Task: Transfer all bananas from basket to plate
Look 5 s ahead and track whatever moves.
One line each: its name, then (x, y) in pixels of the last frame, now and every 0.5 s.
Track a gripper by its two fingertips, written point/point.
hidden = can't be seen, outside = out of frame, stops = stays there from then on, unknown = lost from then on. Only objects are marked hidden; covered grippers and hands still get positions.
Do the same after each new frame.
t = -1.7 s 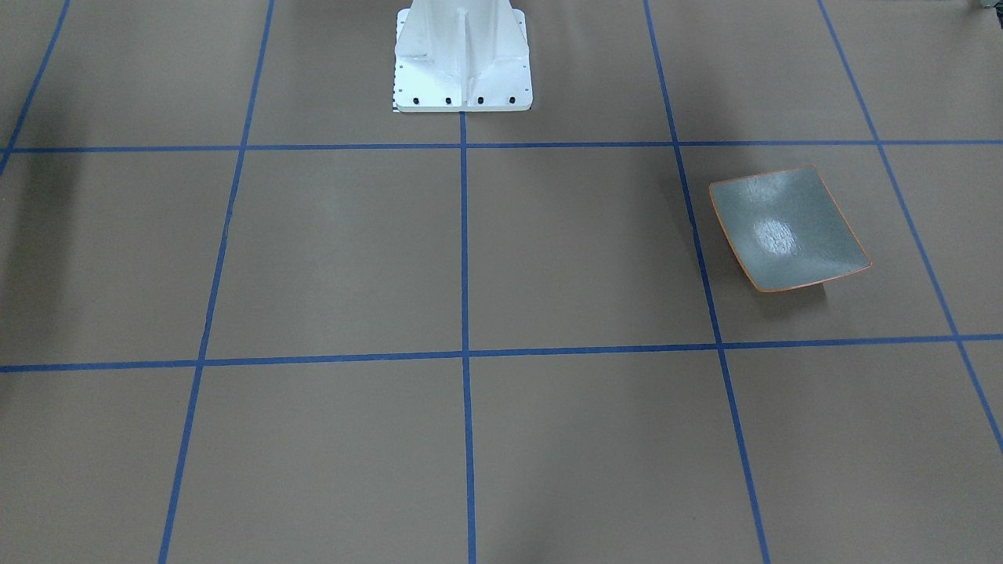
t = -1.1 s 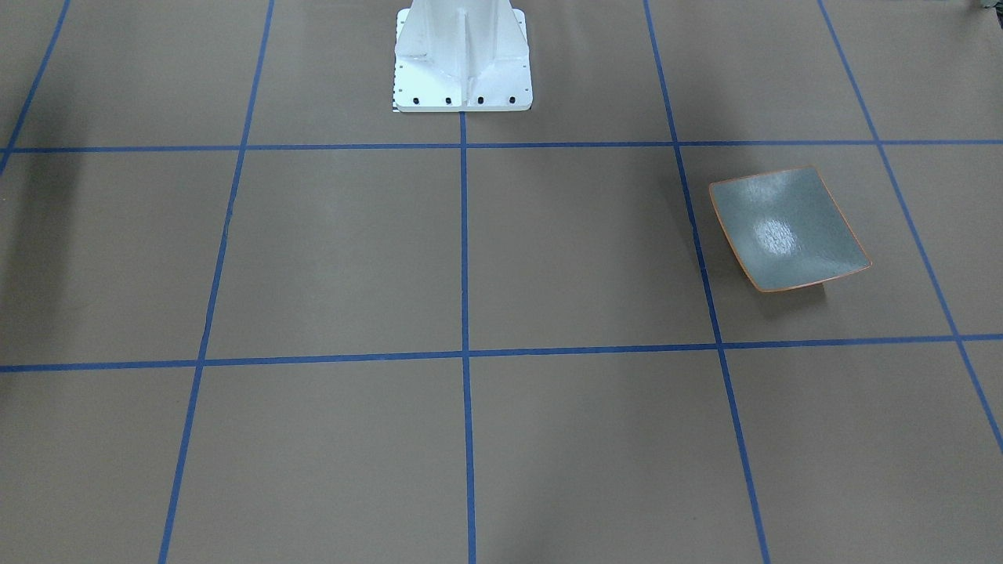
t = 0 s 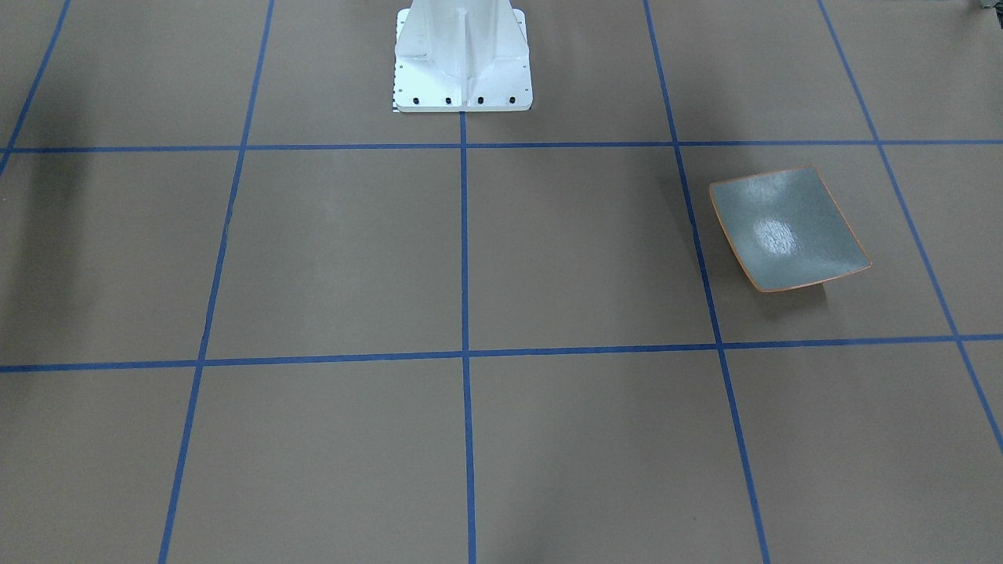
robot's left gripper: outside outside outside/(999, 141) outside/(994, 138) outside/(993, 135) outside/(990, 124) outside/(989, 122) outside/(989, 122) outside/(989, 122) outside/(989, 123) outside/(998, 136)

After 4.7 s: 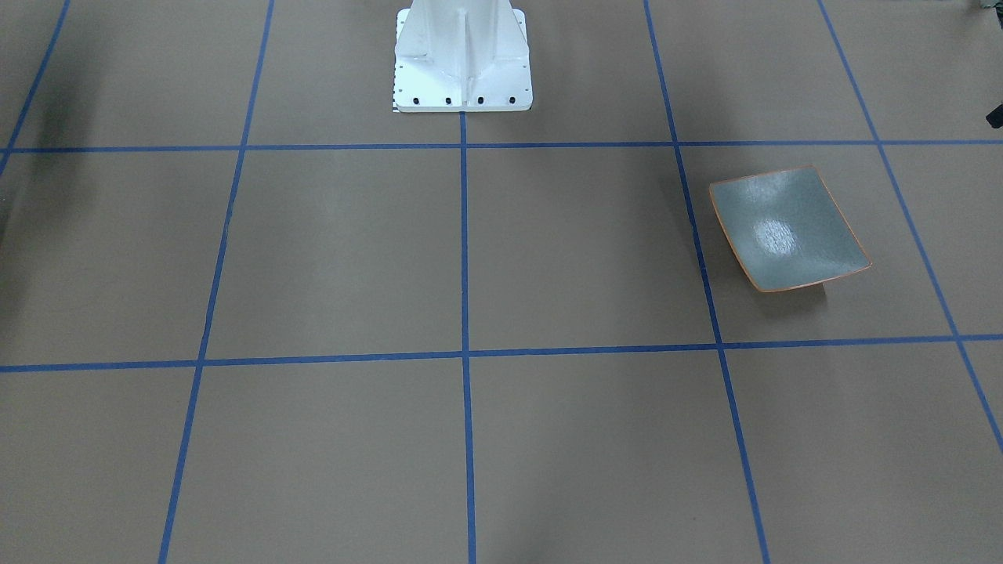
yellow banana: hidden hidden (210, 304) (263, 293) (368, 271) (474, 249) (518, 232) (538, 216) (548, 207) stops
robot's left gripper: outside/(991, 126) outside/(998, 146) (979, 171)/(939, 174) (893, 202)/(853, 212) (767, 203)/(726, 220) (696, 219)/(660, 241) (644, 231)/(606, 254) (601, 230)/(562, 249) (577, 220)/(538, 237) (560, 225)/(536, 236) (554, 226)/(537, 234)
robot's right gripper: outside outside (120, 248)/(94, 259) (293, 234)/(271, 247) (422, 205)/(400, 218) (492, 193)/(470, 203) (534, 167)/(511, 177) (553, 152)/(529, 163) (554, 153)/(531, 163) (557, 147)/(533, 158) (559, 145)/(534, 158)

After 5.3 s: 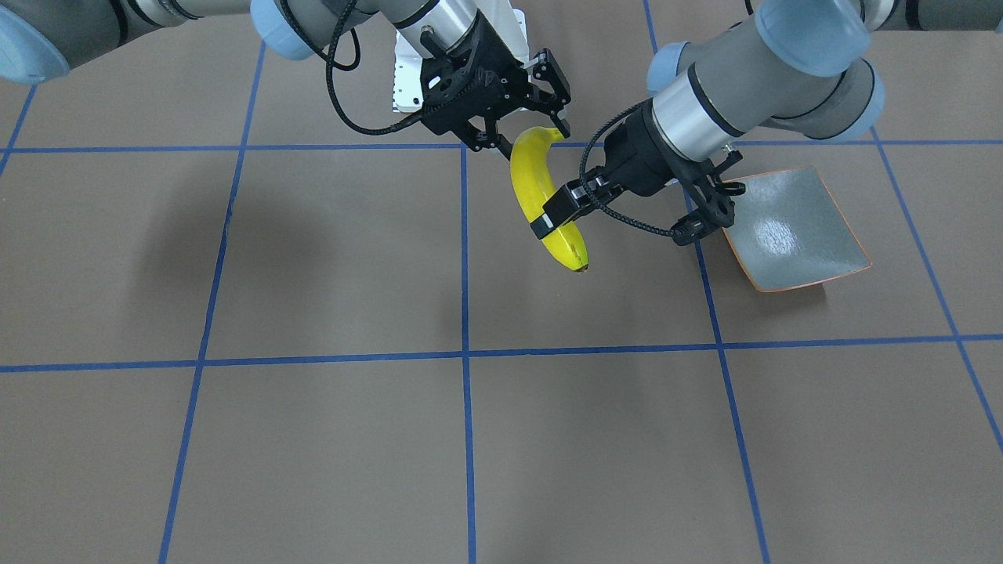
yellow banana: (544, 199) (608, 196) (674, 193) (754, 202) (805, 208) (811, 211) (817, 214) (819, 217) (811, 224) (795, 232) (793, 233)
robot's left gripper: (553, 225)/(537, 232) (576, 222)/(560, 228) (685, 215)/(672, 220) (779, 224)/(767, 230) (821, 227)/(807, 235) (819, 233)/(802, 241) (827, 233)/(809, 240) (827, 237)/(809, 245) (827, 241)/(809, 249) (838, 237)/(801, 253) (852, 224)/(805, 244)
robot's right gripper: (567, 137)/(520, 161) (503, 135)/(448, 165) (390, 187)/(337, 206) (299, 230)/(247, 239) (277, 243)/(224, 250) (275, 245)/(222, 251) (274, 248)/(221, 254) (273, 252)/(220, 257) (273, 252)/(220, 257) (272, 253)/(220, 258) (263, 253)/(210, 257)

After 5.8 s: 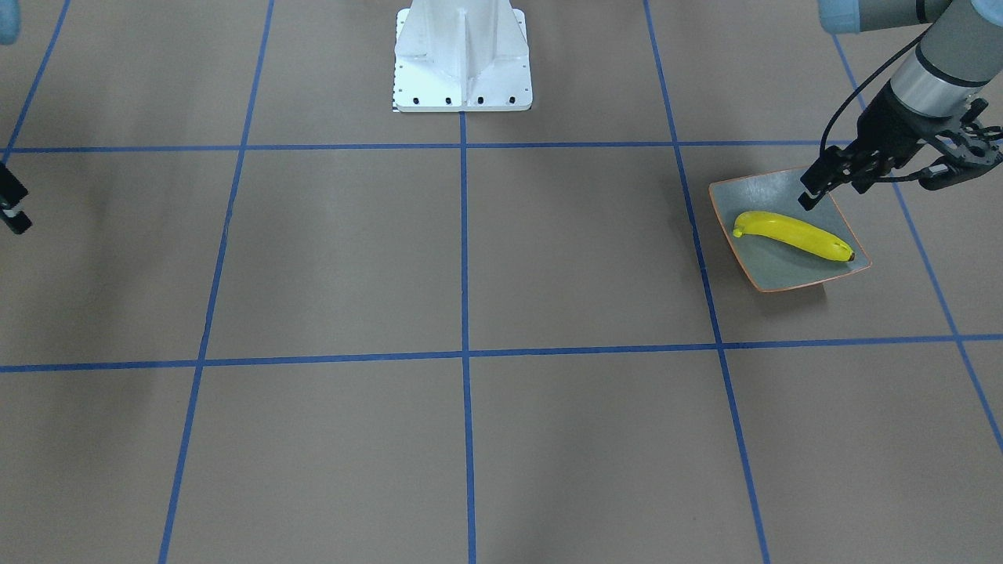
robot's left gripper: (854, 191)/(804, 206) (852, 192)/(802, 206) (871, 190)/(819, 199) (881, 188)/(828, 195) (882, 188)/(829, 195) (883, 187)/(830, 195) (886, 183)/(833, 190) (888, 179)/(835, 187) (887, 179)/(834, 187) (884, 178)/(831, 186) (872, 186)/(821, 195)
robot's right gripper: (20, 228)/outside outside outside outside outside outside outside outside outside outside outside

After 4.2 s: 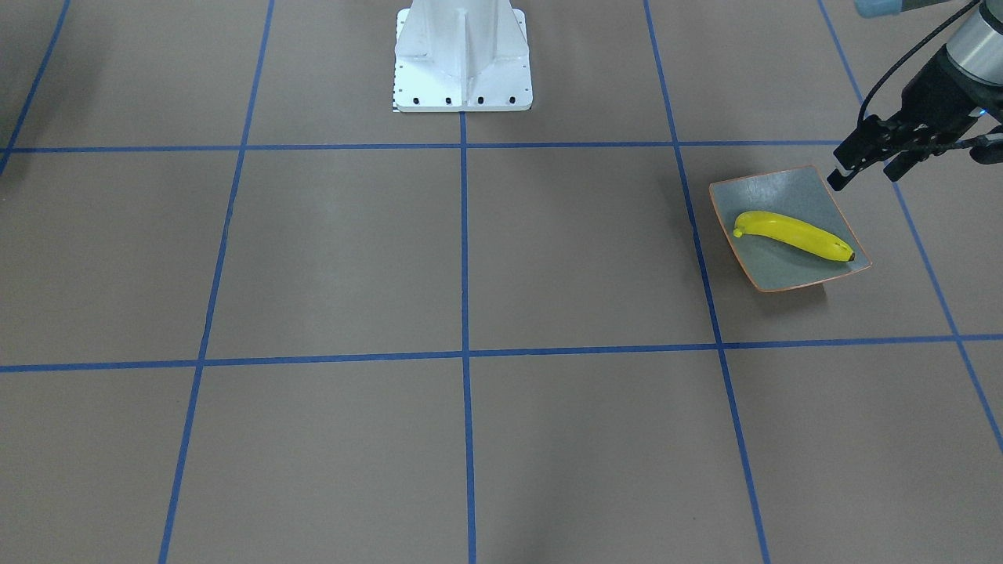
yellow banana: hidden hidden (125, 304) (165, 299) (246, 289) (326, 279) (346, 267) (359, 257) (358, 252) (357, 247) (405, 240)
robot's left gripper: (886, 179)/(833, 187) (883, 179)/(830, 187) (858, 191)/(808, 202) (758, 202)/(711, 218) (606, 203)/(554, 220) (492, 241)/(434, 258) (422, 258)/(356, 274) (404, 268)/(338, 284) (394, 266)/(333, 280) (373, 272)/(345, 279) (369, 269)/(341, 276)
robot's right gripper: outside outside (6, 222)/outside (251, 250)/(229, 260) (325, 238)/(302, 246) (343, 218)/(321, 226) (358, 211)/(337, 219) (375, 195)/(353, 204) (376, 185)/(354, 195) (375, 185)/(353, 195) (380, 179)/(338, 198)

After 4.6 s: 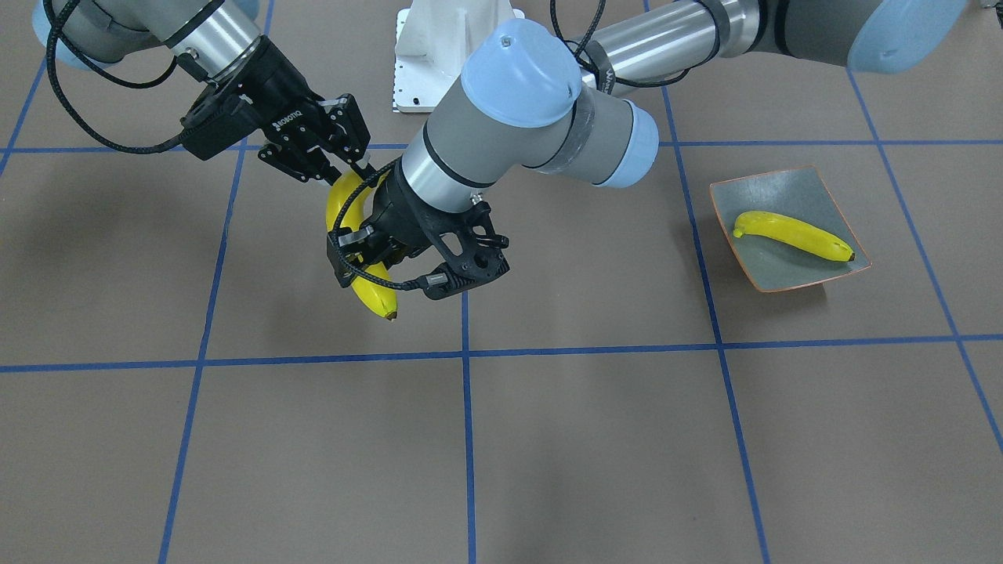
yellow banana: (357, 246) (414, 239) (471, 233) (528, 226) (662, 212) (769, 204) (794, 211) (820, 219) (830, 225) (825, 230) (813, 227)
robot's left gripper: (372, 271)/(344, 278) (369, 269)/(341, 276) (393, 262)/(366, 268) (537, 255)/(517, 260) (711, 235)/(695, 240) (785, 231)/(772, 238) (826, 243)/(810, 250) (842, 247)/(825, 254) (837, 246)/(820, 254) (829, 253)/(812, 261) (834, 255)/(813, 262)
robot's right gripper: (375, 186)/(353, 196) (381, 177)/(335, 197) (331, 169)/(280, 192) (234, 186)/(187, 201) (190, 206)/(145, 213) (174, 214)/(131, 218) (167, 219)/(123, 222) (161, 221)/(118, 223) (156, 221)/(114, 223) stops

